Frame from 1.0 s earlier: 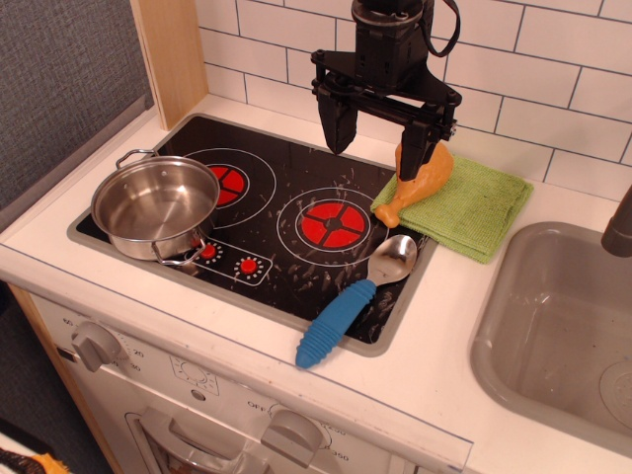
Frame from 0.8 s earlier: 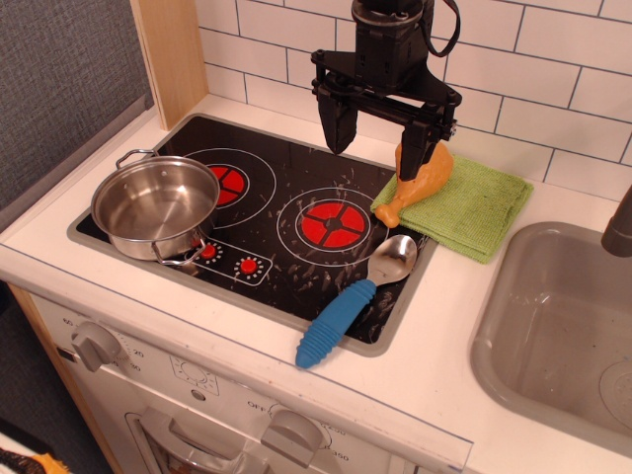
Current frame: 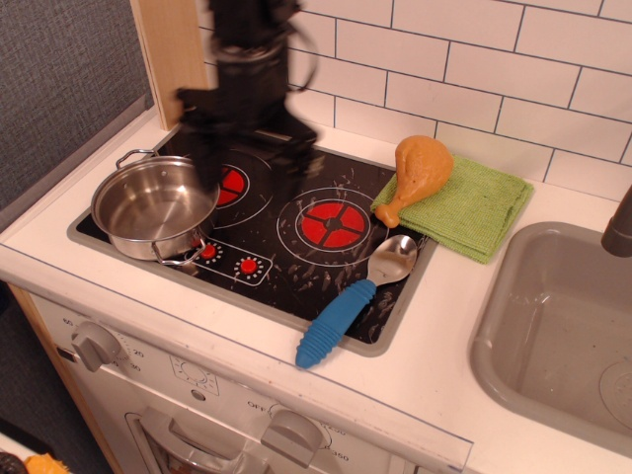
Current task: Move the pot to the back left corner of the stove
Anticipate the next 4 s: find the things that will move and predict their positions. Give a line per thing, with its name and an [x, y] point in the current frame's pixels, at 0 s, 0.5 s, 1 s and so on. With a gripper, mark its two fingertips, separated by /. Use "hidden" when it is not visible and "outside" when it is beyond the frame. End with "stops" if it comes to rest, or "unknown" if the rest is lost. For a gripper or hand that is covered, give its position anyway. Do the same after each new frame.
silver metal pot: [156, 207] [156, 207] [156, 207] [182, 179] [207, 150] [218, 137] stops
black robot gripper: [208, 191]/[280, 207] [172, 214]/[241, 233] [173, 225]/[224, 239] [207, 189]/[242, 201] [242, 152]/[260, 162] [254, 139]/[268, 149] [251, 143]/[270, 152] [248, 138]/[277, 148] [250, 95]/[308, 118]

